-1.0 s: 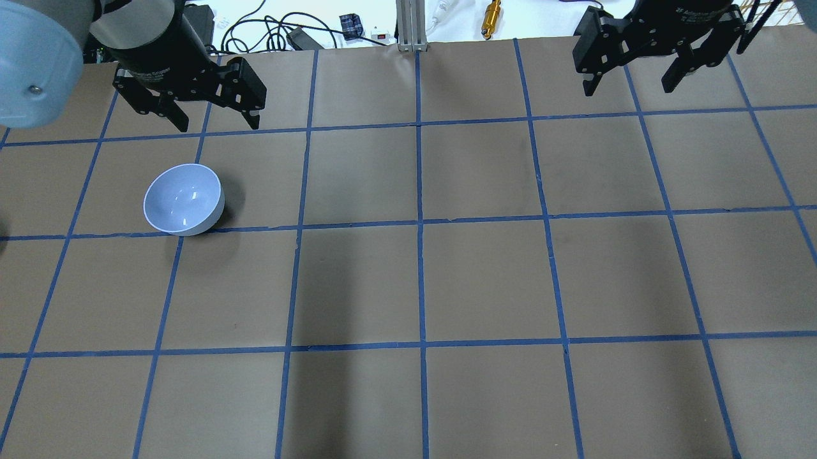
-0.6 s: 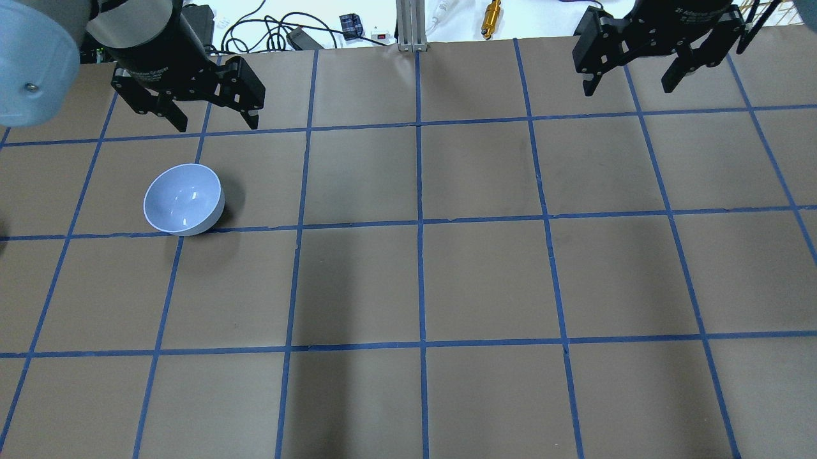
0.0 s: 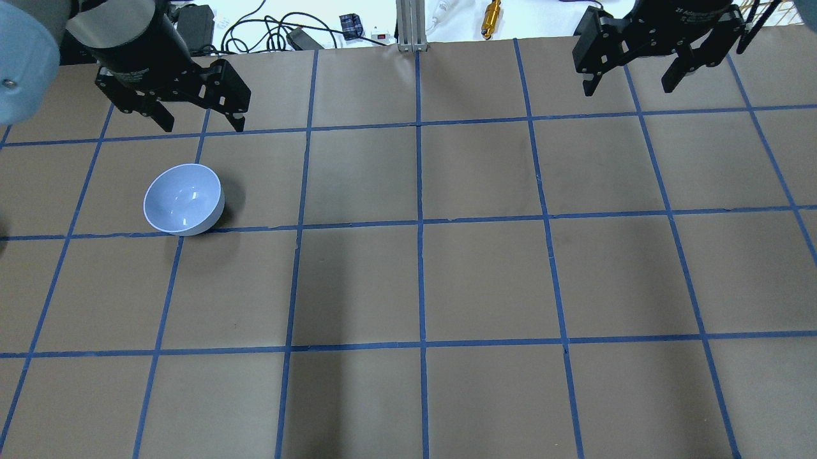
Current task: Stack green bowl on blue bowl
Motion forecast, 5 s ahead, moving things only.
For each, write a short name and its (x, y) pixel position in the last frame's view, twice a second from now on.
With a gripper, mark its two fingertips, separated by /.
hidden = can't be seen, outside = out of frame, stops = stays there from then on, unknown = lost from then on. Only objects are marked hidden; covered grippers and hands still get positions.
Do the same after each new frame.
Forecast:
robot's left gripper: (149, 129)/(213, 130) (38, 148)/(95, 157) outside outside outside outside outside outside outside outside (19, 187)/(18, 190)

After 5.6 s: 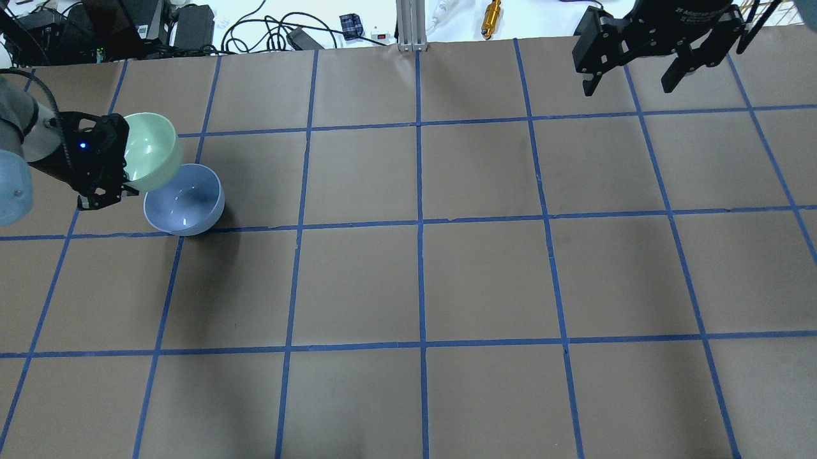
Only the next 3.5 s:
green bowl: (143, 152) (169, 176) (179, 196) stops
robot's left gripper: (151, 197)/(151, 200) (172, 216)/(171, 218) (166, 208)/(165, 229) (131, 153)/(134, 199) (141, 112)/(158, 157) (172, 113)/(226, 132) (174, 120)/(239, 117) (179, 121)/(245, 116)

